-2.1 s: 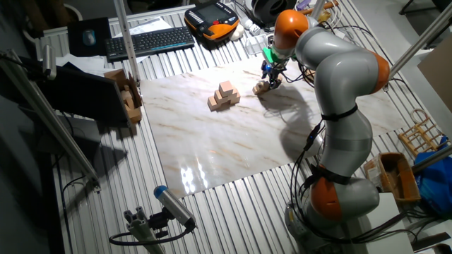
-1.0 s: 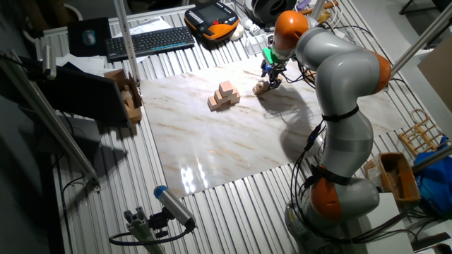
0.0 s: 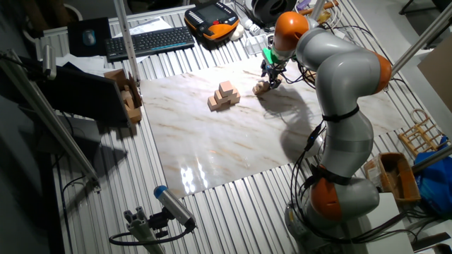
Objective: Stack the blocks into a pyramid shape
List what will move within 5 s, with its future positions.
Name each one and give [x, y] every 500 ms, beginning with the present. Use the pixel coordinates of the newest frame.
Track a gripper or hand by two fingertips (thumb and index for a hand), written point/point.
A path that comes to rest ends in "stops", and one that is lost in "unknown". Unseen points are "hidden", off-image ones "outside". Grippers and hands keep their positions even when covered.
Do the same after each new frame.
gripper: [262, 78]/[268, 89] [263, 77]/[269, 88] [266, 75]/[272, 85] [267, 74]/[274, 85] [267, 74]/[274, 85] [268, 75]/[274, 83] [270, 77]/[273, 80] [271, 79]/[271, 79] [271, 79]/[271, 79] [275, 77]/[275, 77] [277, 77]/[278, 78]

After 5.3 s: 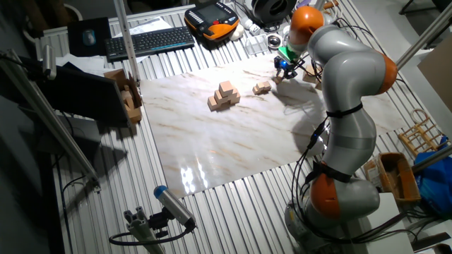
small wooden cube: [278, 80] [278, 80] [278, 80] [278, 80] [278, 80] [278, 79] [277, 79] [275, 78] [272, 77] [269, 77] [266, 80]
gripper: [277, 76]/[280, 80] [274, 73]/[282, 81] [273, 71]/[283, 83] [273, 74]/[281, 83] [273, 75]/[281, 85] [274, 78]/[280, 84] [275, 77]/[279, 81] [274, 74]/[278, 79] [271, 74]/[274, 78] [267, 77]/[270, 81] [265, 79]/[267, 83]

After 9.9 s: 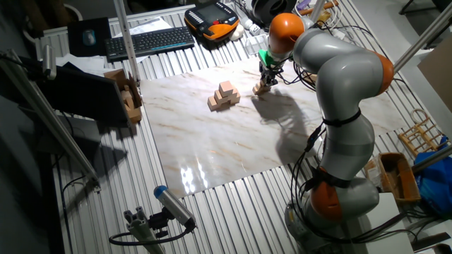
human hand: outside outside outside outside outside outside outside outside [150, 4]/[147, 9] [146, 9]/[143, 14] [144, 13]/[142, 18]
gripper: [262, 81]/[264, 86] [261, 79]/[265, 87] [262, 75]/[268, 86] [264, 73]/[271, 84] [266, 71]/[274, 82] [268, 73]/[275, 79] [273, 75]/[274, 76] [277, 73]/[277, 73] stops

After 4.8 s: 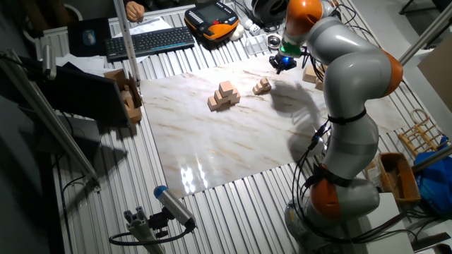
human hand: [143, 13]/[141, 18] [144, 13]/[142, 18] [144, 13]/[142, 18] [144, 13]/[142, 18] [144, 13]/[142, 18] [144, 13]/[142, 18] [148, 15]/[146, 20] [153, 17]/[152, 24] [159, 20]/[158, 27] [165, 22]/[164, 29] [171, 23]/[171, 31]

